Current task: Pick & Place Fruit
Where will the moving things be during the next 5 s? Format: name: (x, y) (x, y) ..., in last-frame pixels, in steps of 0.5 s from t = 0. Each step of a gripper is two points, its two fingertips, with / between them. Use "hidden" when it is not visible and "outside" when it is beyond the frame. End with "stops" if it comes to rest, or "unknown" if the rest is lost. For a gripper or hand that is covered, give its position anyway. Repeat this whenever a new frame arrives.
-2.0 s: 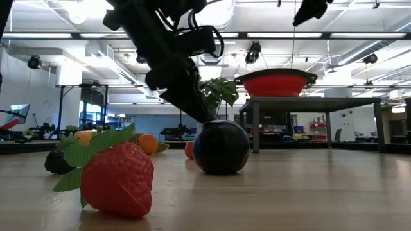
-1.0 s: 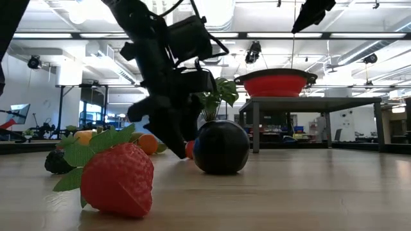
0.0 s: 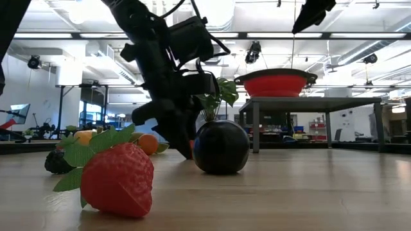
small red strawberry: (195, 150) (216, 115) (233, 75) (244, 43) (254, 35) hidden hidden hidden (274, 32) (273, 56) hidden
robot's left gripper: (194, 150)/(190, 153) (208, 124)/(208, 128) (234, 60)/(240, 64) (237, 38)/(245, 40) (246, 37)/(254, 38) (248, 28)/(256, 29) (248, 28)/(256, 30) (248, 27)/(258, 29) (234, 39)/(253, 46) (239, 49)/(258, 54) (243, 56)/(261, 62)
robot's right gripper: (294, 29)/(293, 33) (292, 32)/(290, 37) (285, 35)/(281, 43) (270, 18)/(266, 27) (268, 19)/(264, 29) (265, 23)/(262, 30) (264, 26)/(263, 28) (264, 28)/(264, 29) (277, 27)/(277, 27) (279, 52)/(279, 52) (276, 79)/(276, 79)

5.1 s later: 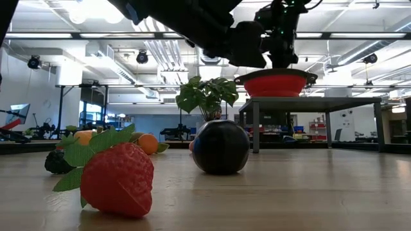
blackberry: (60, 162) (60, 162) (60, 162) (60, 162) (60, 162) (60, 162) (60, 162) (60, 162) (60, 162) (61, 162) (72, 145)
robot's left gripper: (243, 56)/(261, 62) (244, 56)/(262, 61) (246, 55)/(264, 59) (247, 63)/(261, 63) (208, 43)/(210, 27) (132, 55)/(125, 31) (87, 112)/(68, 109) (68, 142)/(52, 148) (72, 160)/(56, 165) (73, 161)/(62, 164) (70, 150)/(64, 151)
robot's right gripper: (275, 80)/(275, 80) (276, 82)/(276, 82) (274, 77)/(276, 78) (268, 40)/(270, 43) (280, 5)/(280, 11) (281, 8)/(281, 15) (278, 12)/(278, 17) stops

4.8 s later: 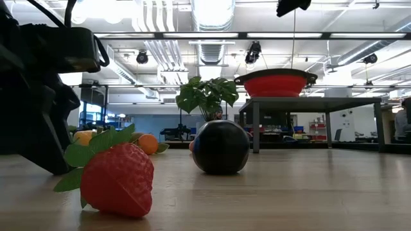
blackberry: (62, 162) (87, 119) (144, 56) hidden hidden hidden hidden hidden hidden hidden (277, 26)
robot's left gripper: (70, 160)/(63, 163) (97, 116)/(95, 114) (157, 46)/(156, 36) (202, 9)/outside outside outside outside outside outside (245, 23)/(256, 4) (242, 31)/(253, 15)
robot's right gripper: (278, 13)/(278, 16) (277, 13)/(277, 16) (276, 4)/(272, 9) outside outside outside outside outside outside outside (271, 31)/(273, 33)

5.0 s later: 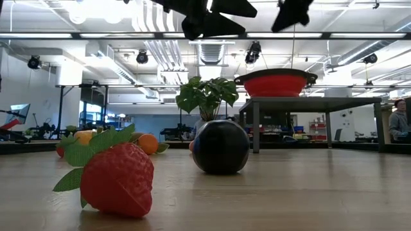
robot's left gripper: (242, 31)/(253, 15) (241, 34)/(252, 18) (240, 36)/(251, 21) (240, 36)/(251, 21) (238, 41)/(248, 27) (234, 46)/(244, 32) (192, 74)/(198, 68) (119, 93)/(121, 97) (83, 103)/(91, 111) (69, 126)/(73, 135) (68, 145)/(69, 154)
robot's right gripper: (271, 31)/(273, 33) (273, 81)/(275, 82) (272, 86)/(274, 87) (273, 88)/(275, 89) (272, 88)/(276, 90) (267, 65)/(270, 68) (274, 34)/(275, 36) (292, 29)/(291, 33) (295, 39)/(294, 43) (291, 38)/(291, 41) (290, 38)/(290, 41)

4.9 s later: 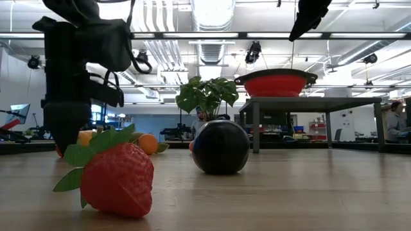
red strawberry: (65, 149) (65, 149) (66, 149) (121, 101) (177, 53) (233, 28) (259, 21) (262, 21) (261, 22) (267, 31) (271, 54)
robot's left gripper: (69, 144)/(70, 153) (65, 147)/(65, 154) (63, 149)/(63, 153) (131, 116)/(135, 112) (192, 44)/(194, 34) (237, 33)/(243, 24) (261, 22)/(269, 14) (259, 24)/(267, 17) (258, 27)/(266, 18) (240, 59)/(254, 50) (233, 66)/(248, 58)
robot's right gripper: (290, 38)/(290, 41) (290, 37)/(290, 41) (290, 38)/(290, 41) (281, 20)/(277, 28) (261, 1)/(256, 8) outside/(245, 0) outside/(247, 4) (253, 4)/(251, 6) (253, 5)/(253, 5) (259, 18)/(259, 18) (266, 55)/(266, 55)

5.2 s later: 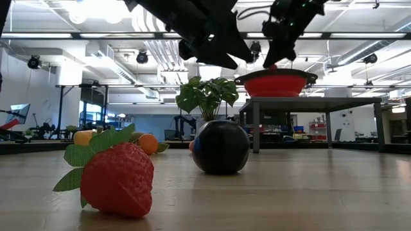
robot's left gripper: (234, 66)/(248, 58) (233, 67)/(247, 59) (230, 70)/(244, 64) (203, 71)/(212, 66) (172, 76)/(168, 68) (145, 46)/(127, 20) (138, 102)/(116, 95) (135, 137)/(114, 143) (135, 149)/(117, 161) (133, 154)/(121, 162) (138, 142)/(132, 148)
robot's right gripper: (264, 67)/(264, 67) (264, 82)/(264, 82) (266, 84)/(267, 84) (268, 70)/(270, 72) (278, 26)/(278, 31) (284, 16)/(283, 21) stops

